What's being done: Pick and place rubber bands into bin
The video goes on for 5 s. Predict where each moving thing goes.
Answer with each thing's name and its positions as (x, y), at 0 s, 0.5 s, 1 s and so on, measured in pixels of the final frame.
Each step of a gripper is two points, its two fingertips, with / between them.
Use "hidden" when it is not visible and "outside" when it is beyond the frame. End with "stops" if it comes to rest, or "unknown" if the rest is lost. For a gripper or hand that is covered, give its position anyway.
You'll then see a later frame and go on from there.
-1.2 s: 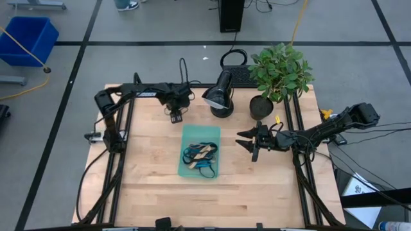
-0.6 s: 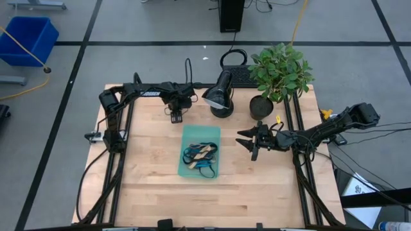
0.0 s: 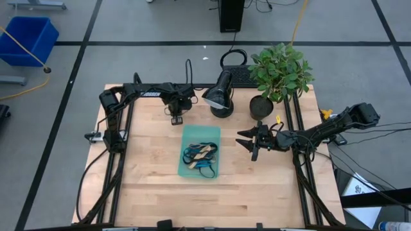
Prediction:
thin dark rubber band: (176, 110) (174, 111) (175, 116) (184, 128) (193, 138) (196, 143) stops
robot's left gripper: (175, 115)/(175, 115) (172, 111)/(172, 111) (170, 105)/(170, 105) (179, 112)/(179, 112) (193, 133)/(193, 133) (200, 140)/(200, 140) (199, 143)/(199, 144) (191, 143)/(191, 145) (189, 131)/(189, 134) (172, 127)/(171, 130) (159, 127)/(159, 130)
robot's right gripper: (236, 139)/(237, 133) (236, 139)/(237, 133) (236, 139)/(237, 133) (235, 142)/(236, 135) (235, 142)/(236, 135) (235, 143)/(236, 136) (235, 143)/(236, 136) (235, 143)/(236, 136) (238, 141)/(238, 134) (247, 136)/(247, 129) (256, 134)/(255, 128)

